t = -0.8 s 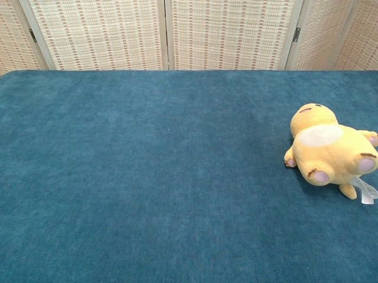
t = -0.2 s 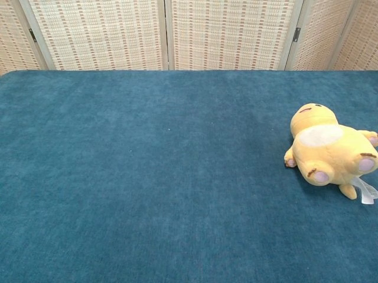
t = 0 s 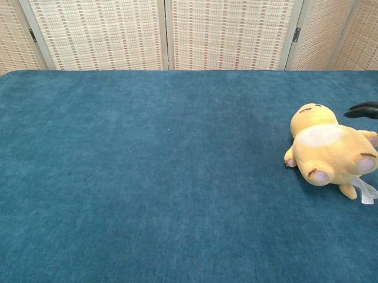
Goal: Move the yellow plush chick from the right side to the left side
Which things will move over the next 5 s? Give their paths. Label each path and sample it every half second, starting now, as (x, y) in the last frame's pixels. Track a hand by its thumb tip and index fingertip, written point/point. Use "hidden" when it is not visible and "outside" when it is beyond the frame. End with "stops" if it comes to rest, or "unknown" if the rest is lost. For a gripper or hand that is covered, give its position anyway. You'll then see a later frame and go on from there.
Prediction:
yellow plush chick: (330, 148) (331, 147) (276, 131) (207, 162) (152, 187) (152, 187) (152, 187) (152, 187) (150, 185) (69, 152) (21, 174)
right robot hand: (377, 186)/(344, 115) (335, 170)/(314, 129) (283, 153)/(258, 117) (219, 195)/(184, 139) (186, 219)/(142, 141) outside outside outside outside outside outside
left robot hand: outside outside outside outside outside outside (110, 242)/(171, 155) (132, 233)/(190, 158) (145, 213)/(178, 172) (70, 174)/(90, 133) outside

